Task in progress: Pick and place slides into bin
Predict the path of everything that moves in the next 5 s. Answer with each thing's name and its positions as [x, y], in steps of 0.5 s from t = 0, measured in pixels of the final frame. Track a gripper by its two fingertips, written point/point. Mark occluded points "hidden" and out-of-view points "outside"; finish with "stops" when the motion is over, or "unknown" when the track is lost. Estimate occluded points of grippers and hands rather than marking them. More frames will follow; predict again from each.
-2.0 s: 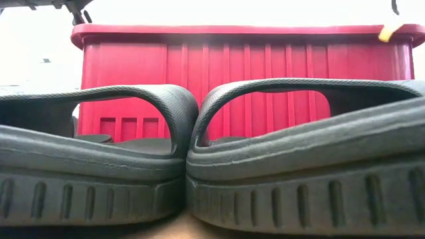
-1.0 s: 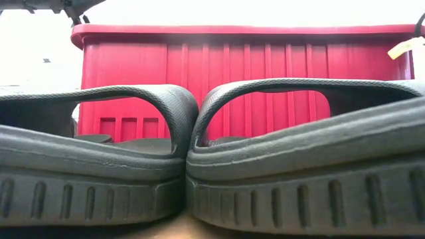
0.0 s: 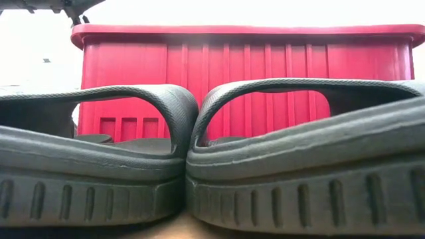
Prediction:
left gripper: outside outside outside outside [117, 2]/[119, 6] [119, 6]/[121, 11] [120, 7]/[121, 13] stops
right gripper: outside outside outside outside [289, 44]/[298, 46] [282, 56]/[292, 58] [276, 70]/[289, 72] [274, 80]/[294, 81] stops

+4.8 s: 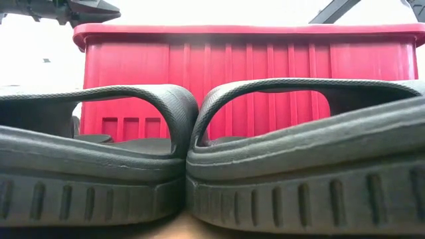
left gripper: [119, 9]/[121, 15] [119, 9]/[121, 15] [119, 9]/[121, 15] [118, 13]/[120, 19] [117, 17]/[118, 23] [116, 21]/[116, 27] stops

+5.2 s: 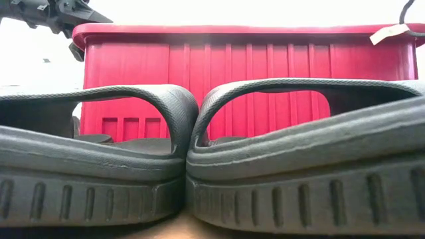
dark grey slide sandal: hidden hidden hidden [410, 1] hidden [287, 16] hidden hidden hidden hidden hidden
right gripper: outside outside outside outside outside [298, 10]/[307, 15] [288, 32]/[298, 37] [277, 55]/[289, 58] [273, 73]/[286, 75] [292, 70]/[305, 73] [299, 65]/[315, 68]

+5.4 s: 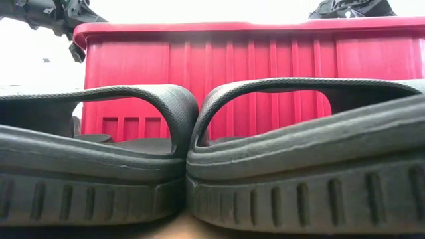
right gripper: [302, 60]/[322, 63] [281, 47]/[302, 50] [264, 37]/[286, 40] outside outside outside outside outside outside outside outside

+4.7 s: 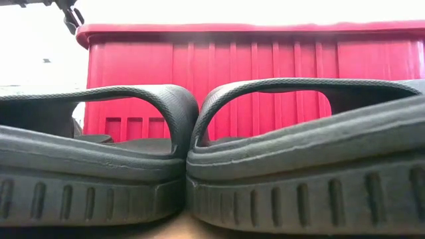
dark grey slide sandal: [319, 157] [319, 157] [319, 157] [319, 157] [317, 163] [319, 169] [318, 163] stops
dark grey slide sandal: hidden hidden hidden hidden [382, 138] [388, 58] hidden hidden [276, 3] hidden hidden
left gripper: outside outside outside outside outside outside outside [98, 3]/[101, 6] [105, 8]/[106, 12] [104, 10]/[104, 15] [102, 20]/[101, 25]
right gripper: outside outside [386, 96]/[424, 83] [398, 123]/[424, 116] [406, 126]/[422, 123] outside outside outside outside [256, 45]/[266, 47] [246, 60]/[258, 62]

